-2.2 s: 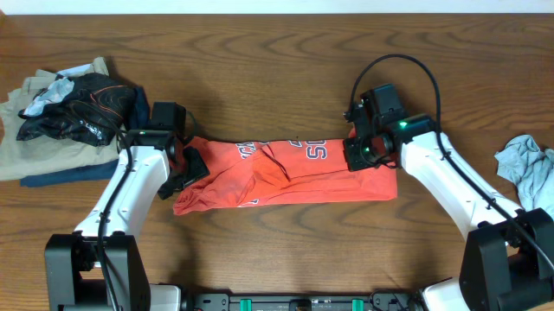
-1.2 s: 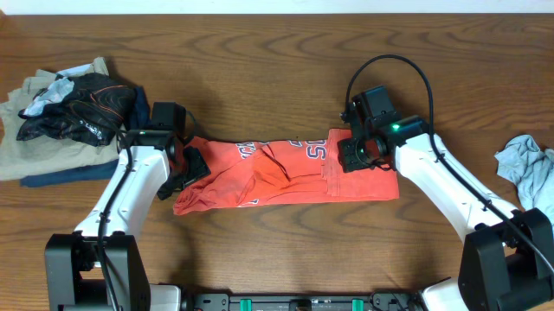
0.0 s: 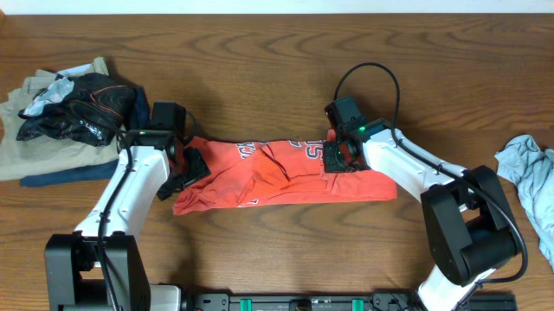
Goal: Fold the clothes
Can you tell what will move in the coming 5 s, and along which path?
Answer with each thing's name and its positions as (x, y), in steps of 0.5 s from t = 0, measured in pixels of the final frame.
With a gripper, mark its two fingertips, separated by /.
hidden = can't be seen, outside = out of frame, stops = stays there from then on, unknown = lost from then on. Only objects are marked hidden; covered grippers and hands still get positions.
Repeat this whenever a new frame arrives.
robot's right gripper: (335, 163)/(335, 163) (315, 166)/(315, 166) (301, 172)/(323, 169) (309, 138)/(332, 135) (313, 145)/(325, 143) (318, 143)/(318, 143) (309, 147)/(312, 146) (311, 144)/(326, 143) (319, 148)/(319, 148) (314, 141)/(314, 141) (289, 151)/(312, 146)

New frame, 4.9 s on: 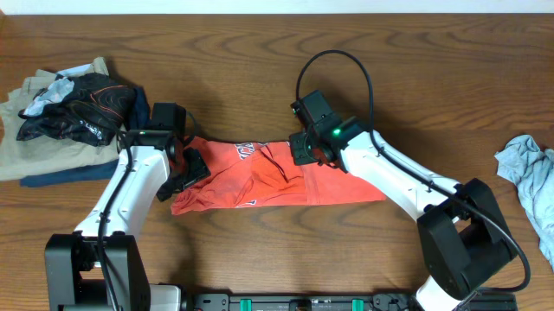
red printed T-shirt: (278, 174) (278, 174) (273, 174) (268, 174) (275, 174) (286, 173) (298, 173) (300, 171) stops
robot's left gripper: (172, 188)/(199, 174) (172, 179)/(207, 166) (190, 184)/(221, 177) (200, 186)/(202, 185) (171, 163)/(173, 162) (278, 159)/(280, 159) (315, 168)/(316, 168) (326, 167)/(346, 167) (239, 144)/(265, 136) (242, 156)/(268, 148) (255, 169)/(281, 163)
robot's right gripper: (293, 150)/(309, 147) (316, 152)/(346, 148) (342, 158)/(377, 157) (372, 153)/(410, 155) (393, 150)/(432, 156) (393, 153)/(433, 158) (390, 154)/(429, 158) (380, 153)/(419, 156) (316, 161)/(337, 150) (289, 178)/(307, 169) (348, 182)/(372, 175)

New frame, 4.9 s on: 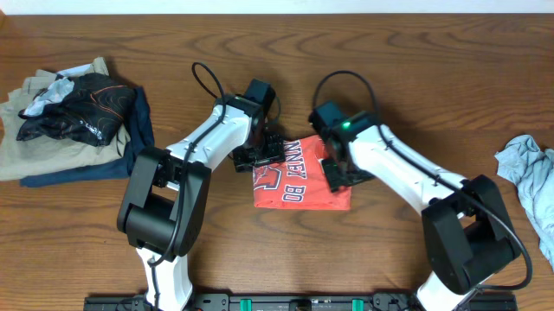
red printed T-shirt: (302, 172) (307, 174) (307, 174) (308, 176) (309, 178) (306, 180) (303, 182) (305, 186) (309, 188) (309, 188) (290, 177)
robot's left gripper: (254, 168)/(281, 163) (253, 174)/(279, 168) (253, 174)/(279, 168) (253, 174)/(280, 168) (253, 179)/(280, 174) (240, 143)/(271, 139) (246, 146)/(270, 144) (238, 192)/(260, 191) (242, 183)/(271, 181) (259, 161)/(291, 159) (284, 167)/(306, 165)
robot's right gripper: (339, 184)/(361, 177) (360, 172)/(385, 169) (325, 142)/(340, 139) (335, 158)/(335, 158) (362, 160)/(371, 159) (365, 147)/(376, 147) (323, 178)/(333, 176) (338, 193)/(348, 190) (350, 163)/(368, 159) (351, 169)/(371, 165) (353, 172)/(372, 168)

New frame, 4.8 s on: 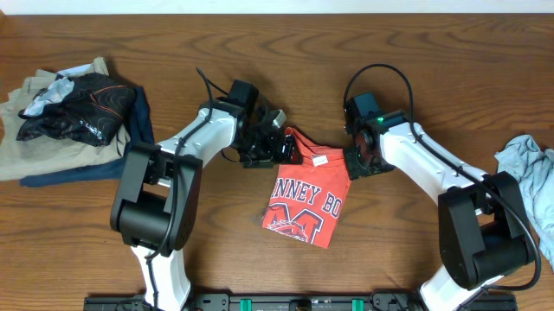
red printed T-shirt: (309, 188) (261, 161) (214, 133) (168, 110) (130, 108) (92, 107) (79, 108) (71, 109) stops
robot's left gripper: (274, 164)/(302, 163) (301, 173)/(303, 173) (256, 141)/(258, 141) (135, 81)/(137, 81) (57, 73)/(59, 72) (28, 103)/(44, 92) (16, 117)/(43, 85) (154, 107)/(188, 91) (195, 187)/(236, 186) (178, 185)/(223, 187) (156, 196)/(206, 204)
robot's right gripper: (352, 171)/(372, 167) (356, 174)/(373, 170) (386, 161)/(404, 160) (398, 159)/(417, 159) (398, 161)/(418, 161) (398, 161)/(418, 161) (394, 161)/(421, 161) (368, 153)/(409, 153) (376, 167)/(415, 175) (390, 162)/(433, 167) (414, 176)/(463, 181)

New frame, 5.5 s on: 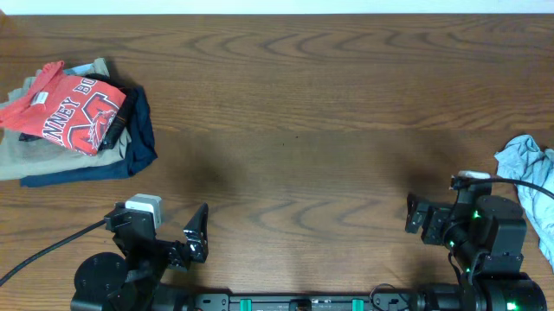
robot's left gripper: (156, 196)/(206, 204) (156, 196)/(206, 204) (156, 196)/(206, 204) (156, 196)/(206, 204) (156, 196)/(206, 204) (156, 196)/(206, 204) (145, 206)/(194, 206) (159, 184)/(203, 184) (160, 173)/(205, 176) stops
robot's right gripper: (410, 196)/(457, 202) (413, 195)/(461, 200) (408, 174)/(456, 173) (400, 174)/(447, 172) stops

